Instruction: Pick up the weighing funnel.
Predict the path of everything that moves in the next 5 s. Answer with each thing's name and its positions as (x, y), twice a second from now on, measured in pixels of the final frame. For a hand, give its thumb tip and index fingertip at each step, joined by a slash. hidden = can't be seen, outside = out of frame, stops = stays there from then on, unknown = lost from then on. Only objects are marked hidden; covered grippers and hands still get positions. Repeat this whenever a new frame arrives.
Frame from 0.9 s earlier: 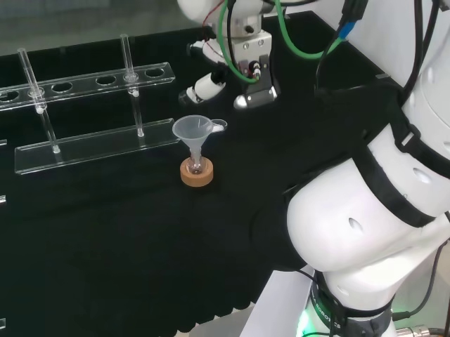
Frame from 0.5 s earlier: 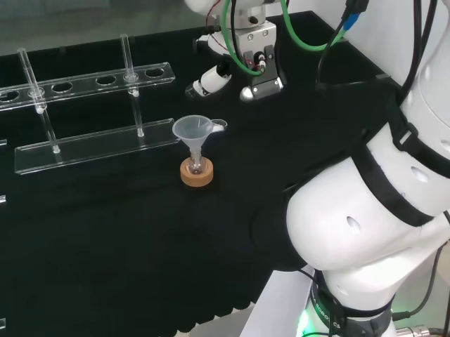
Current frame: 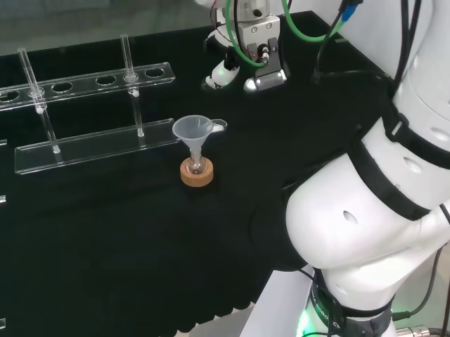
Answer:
white robot hand: (205, 85)/(207, 46) (210, 84)/(210, 48) (213, 97)/(212, 65) (214, 113)/(211, 82) (216, 126)/(210, 97) (217, 132)/(210, 103) (217, 133)/(211, 106) (217, 135)/(211, 109) (218, 136)/(212, 111) stops

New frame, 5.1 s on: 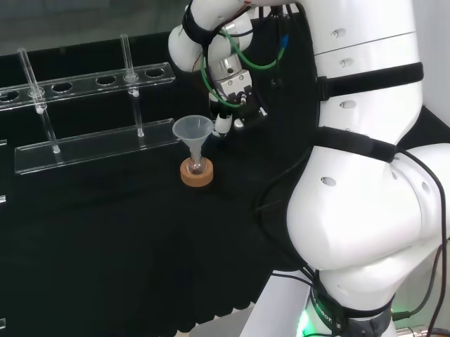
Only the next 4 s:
small clear weighing funnel: (211, 126) (211, 126) (211, 126) (211, 126) (210, 126) (210, 125) (210, 121) (214, 111) (222, 97)
white robot hand: (218, 137)/(213, 114) (217, 137)/(212, 117) (217, 136)/(212, 117) (217, 137)/(211, 119) (216, 138)/(210, 120) (217, 135)/(211, 118) (217, 129)/(212, 113) (222, 119)/(217, 104) (229, 107)/(225, 91)

